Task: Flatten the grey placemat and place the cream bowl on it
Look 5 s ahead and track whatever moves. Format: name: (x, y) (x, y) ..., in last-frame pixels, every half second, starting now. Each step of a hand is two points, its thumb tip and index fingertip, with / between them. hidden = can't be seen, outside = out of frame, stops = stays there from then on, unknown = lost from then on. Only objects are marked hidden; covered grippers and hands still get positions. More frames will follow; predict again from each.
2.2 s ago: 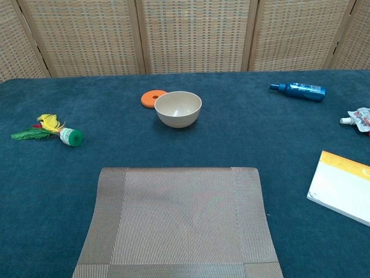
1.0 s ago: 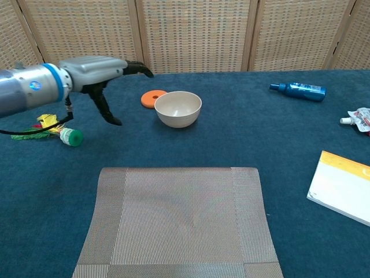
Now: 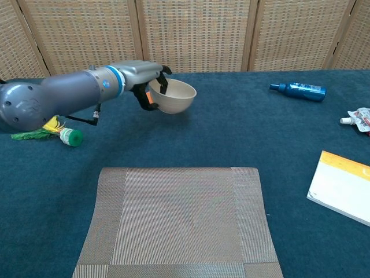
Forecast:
cream bowl: (172, 96) (79, 73) (17, 97) (9, 114) (8, 117) stops
left robot hand: (157, 106)/(162, 94) (66, 85)/(69, 72) (4, 108)/(5, 96) (3, 120)/(3, 100) (18, 126)/(24, 77) (30, 214)/(64, 179) (41, 271)/(84, 247) (51, 277)/(96, 271) (63, 277)/(105, 276) (69, 277)/(110, 277) (76, 277)/(112, 277)

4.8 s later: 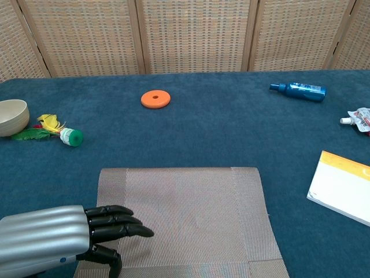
grey placemat: (181, 226) (184, 224) (184, 224) (182, 224) (185, 200) (180, 190) (180, 198) stops
left robot hand: (72, 277)/(112, 277) (81, 277)/(113, 277) (99, 270)/(110, 276) (130, 202)/(135, 207) (141, 116)/(145, 113) (118, 95)/(123, 89) (103, 94)/(101, 54) (39, 97)/(38, 36) outside outside outside
right robot hand: outside outside outside outside outside outside outside outside (369, 194)/(324, 144) (316, 272)/(242, 213) (291, 277)/(225, 227)

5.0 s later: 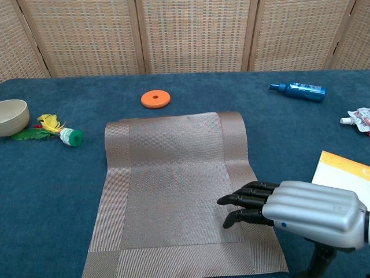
grey placemat: (180, 200) (180, 199) (179, 198) (184, 207) (263, 207) (269, 182) (242, 180) (239, 182) stops
left robot hand: outside outside outside outside outside outside outside outside (26, 130)/(47, 81) (93, 174)/(132, 135) (120, 191)/(160, 159)
right robot hand: (291, 277)/(225, 227) (279, 264)/(219, 213) (266, 246)/(253, 240) (275, 255)/(270, 259) (369, 207)/(369, 211) (345, 128)/(339, 131) (286, 109)/(280, 112) (324, 93)/(261, 63) (369, 75)/(320, 39) outside outside

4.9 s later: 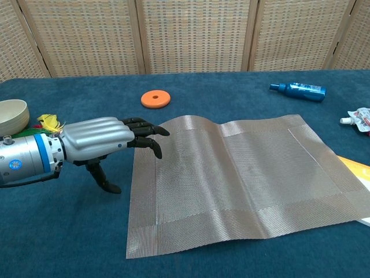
grey placemat: (239, 182) (239, 182) (239, 182) (245, 180) (250, 180) (253, 180) (247, 183) (220, 190) (176, 200) (176, 200) (169, 202)
left robot hand: (120, 191)/(160, 158) (121, 192)/(161, 160) (128, 195)/(166, 167) (144, 192)/(176, 171) (151, 186)/(175, 178) (157, 180)/(171, 181) (148, 174)/(153, 180) (114, 172)/(116, 182) (74, 170)/(71, 186) (75, 174)/(77, 180) (32, 145)/(62, 97)

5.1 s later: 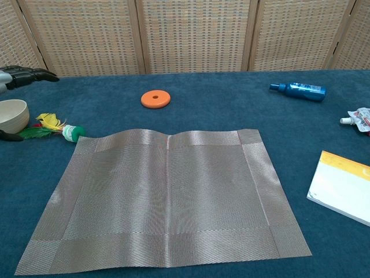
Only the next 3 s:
cream bowl: (6, 118) (6, 118) (6, 118) (13, 109) (42, 85) (143, 141) (168, 174)
left robot hand: (23, 139)/(58, 80) (0, 130)/(6, 113) (0, 127)/(0, 113) (5, 121)/(4, 113) (27, 104)/(27, 98) (116, 159)/(117, 156) (139, 189)/(141, 186)

